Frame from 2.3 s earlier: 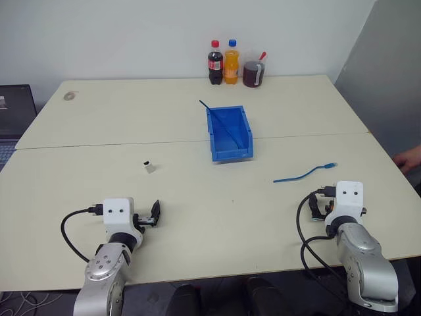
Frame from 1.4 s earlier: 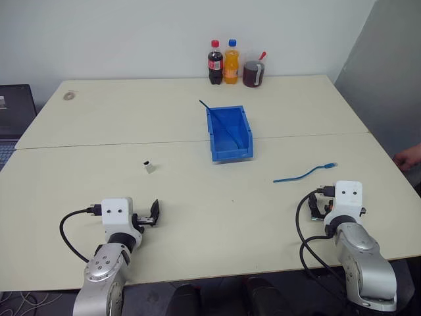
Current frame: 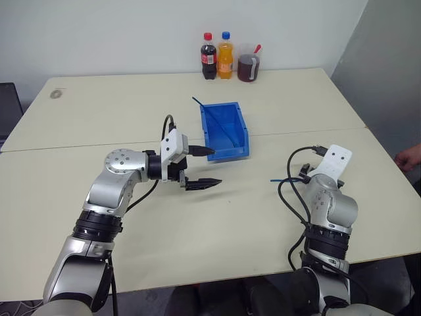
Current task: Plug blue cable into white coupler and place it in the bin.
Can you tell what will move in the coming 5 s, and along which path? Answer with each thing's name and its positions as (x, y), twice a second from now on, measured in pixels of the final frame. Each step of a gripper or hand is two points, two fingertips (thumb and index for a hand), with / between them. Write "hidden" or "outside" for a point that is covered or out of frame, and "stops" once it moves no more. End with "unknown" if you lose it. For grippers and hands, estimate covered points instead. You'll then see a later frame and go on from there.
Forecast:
blue network cable: (303, 172) (292, 176) (279, 180) (248, 183) (234, 184) (228, 184) (232, 183) (238, 184) (244, 190) (263, 181) (274, 167)
white coupler: hidden hidden hidden (143, 167) (145, 169) hidden (150, 165) (156, 163) (158, 162) stops
left gripper: (215, 152)/(222, 181) (199, 174)/(211, 201) (179, 201)/(197, 225) (157, 237)/(185, 252) (147, 239)/(180, 249) (165, 202)/(187, 220) (197, 188)/(201, 209) (206, 193)/(207, 204) (211, 198)/(211, 204) (224, 201)/(224, 205) (234, 198)/(234, 201)
right gripper: (307, 165)/(330, 174) (291, 169)/(302, 172) (267, 174)/(272, 174) (234, 184)/(233, 179) (227, 193)/(222, 178) (241, 200)/(241, 174) (251, 197)/(259, 172) (254, 197)/(266, 176) (253, 197)/(266, 176) (242, 198)/(253, 183) (235, 197)/(240, 189)
human hand: (403, 171)/(395, 163) (397, 168)/(390, 161) (390, 166)/(384, 159) (394, 168)/(387, 161) (394, 169)/(386, 162) (395, 169)/(388, 162) (405, 174)/(397, 164) (411, 177)/(403, 166) (414, 177)/(406, 167) stops

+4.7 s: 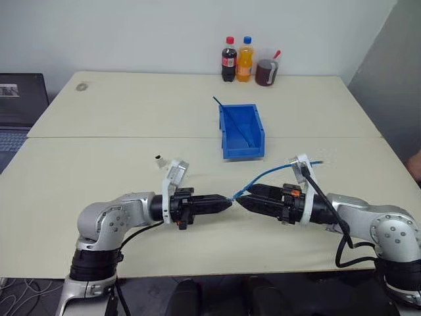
blue network cable: (274, 172) (275, 163) (279, 162) (278, 157) (278, 150) (280, 144) (288, 141) (290, 142) (290, 142) (282, 135) (261, 161)
white coupler: (160, 161) (159, 161) (159, 161) (157, 162) (160, 162) (162, 161) hidden hidden hidden (214, 198) (232, 203)
left gripper: (232, 201)/(232, 204) (236, 196)/(236, 199) (237, 196)/(237, 199) (225, 204)/(230, 215) (174, 186)/(194, 190) (153, 165)/(179, 165) (154, 163)/(179, 160) (155, 164)/(172, 161) (159, 164)/(168, 162) (216, 196)/(218, 204) (234, 200)/(236, 211)
right gripper: (236, 199)/(245, 188) (235, 196)/(237, 190) (236, 191)/(237, 188) (238, 186)/(239, 184) (239, 178)/(240, 175) (241, 171)/(242, 169) (247, 168)/(248, 165) (249, 169)/(250, 167) (249, 170)/(250, 167) (244, 173)/(245, 169) (233, 199)/(234, 193)
human hand: (415, 178)/(408, 167) (414, 177)/(407, 167) (414, 177)/(407, 167) (417, 182)/(411, 174) outside outside (418, 179)/(413, 172) (418, 179)/(414, 172) (420, 179)/(416, 173) (419, 177)/(414, 171) outside

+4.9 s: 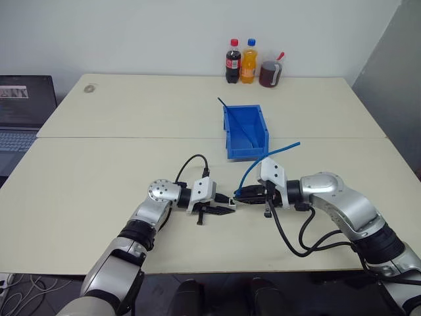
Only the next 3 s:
blue network cable: (262, 161) (259, 165) (252, 168) (241, 154) (267, 89) (264, 113) (262, 136)
white coupler: (232, 203) (232, 203) (230, 207) (226, 196) (233, 140) (229, 141) (229, 147)
left gripper: (234, 200)/(236, 211) (234, 200)/(236, 211) (231, 204)/(233, 215) (223, 197)/(228, 209) (206, 158)/(218, 180) (194, 148)/(215, 168) (158, 142)/(186, 151)
right gripper: (234, 199)/(234, 192) (232, 201)/(232, 194) (228, 205)/(229, 198) (224, 193)/(225, 187) (236, 131)/(236, 127) (237, 121)/(238, 117) (259, 109)/(276, 102)

